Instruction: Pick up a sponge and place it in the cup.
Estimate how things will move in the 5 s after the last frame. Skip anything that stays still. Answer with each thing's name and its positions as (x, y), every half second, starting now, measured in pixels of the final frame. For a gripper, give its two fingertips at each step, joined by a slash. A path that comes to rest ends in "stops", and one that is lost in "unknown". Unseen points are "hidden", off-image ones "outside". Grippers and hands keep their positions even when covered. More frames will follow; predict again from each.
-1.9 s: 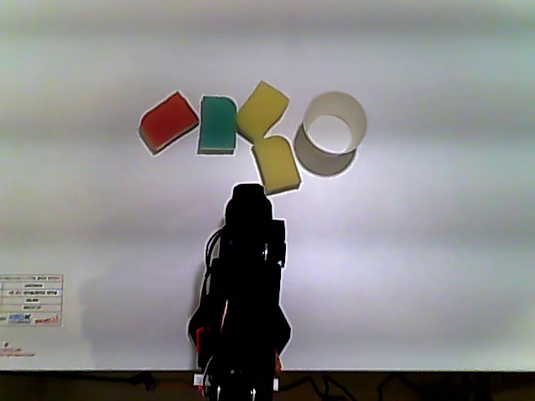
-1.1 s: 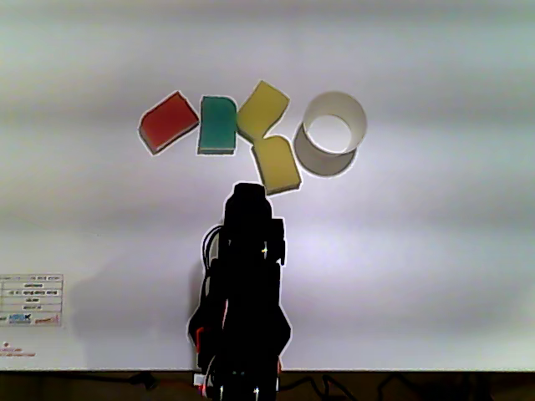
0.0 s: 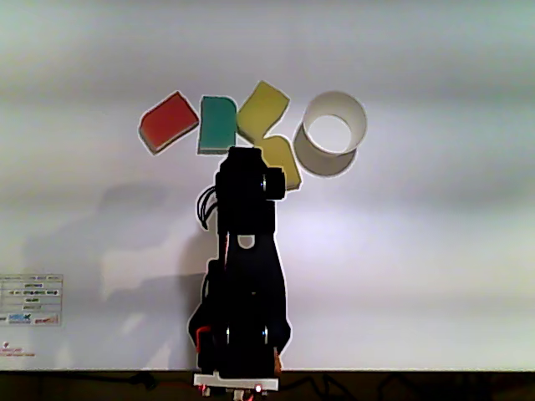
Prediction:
white paper cup: (331, 133) (331, 133) (331, 133) (331, 133) (331, 133) (331, 133) (331, 133) (331, 133) (331, 133) (338, 131) (342, 129)
black robot gripper: (242, 180)/(248, 180) (244, 159)/(250, 159) (252, 153)/(257, 153) (266, 153)/(272, 154) (268, 159)/(282, 154) (262, 169)/(288, 153) (260, 173)/(292, 152) (260, 173)/(294, 152) (260, 174)/(297, 152) (261, 173)/(300, 151) (264, 170)/(293, 154)

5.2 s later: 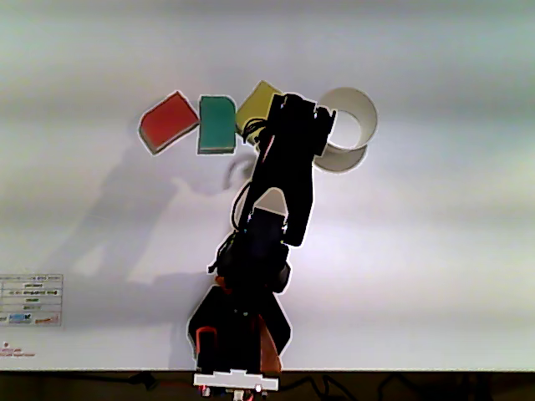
yellow sponge: (275, 160) (270, 154) (265, 143) (272, 131) (299, 123) hidden (342, 114) (344, 114) (344, 119) (344, 123) (344, 124)
black robot gripper: (266, 168)/(287, 156) (261, 161)/(282, 149) (258, 148)/(279, 137) (268, 135)/(289, 125) (294, 126)/(316, 120) (323, 122)/(345, 119) (336, 119)/(359, 117) (336, 121)/(365, 116) (330, 123)/(364, 115) (314, 118)/(349, 109) (284, 111)/(314, 103)

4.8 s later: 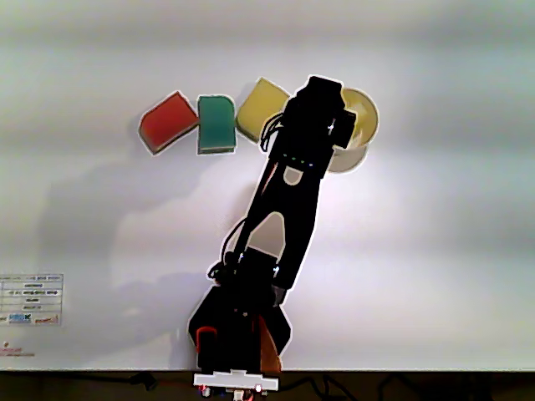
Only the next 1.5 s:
black robot gripper: (295, 112)/(330, 103) (267, 110)/(290, 103) (253, 123)/(263, 120) (246, 129)/(252, 128)

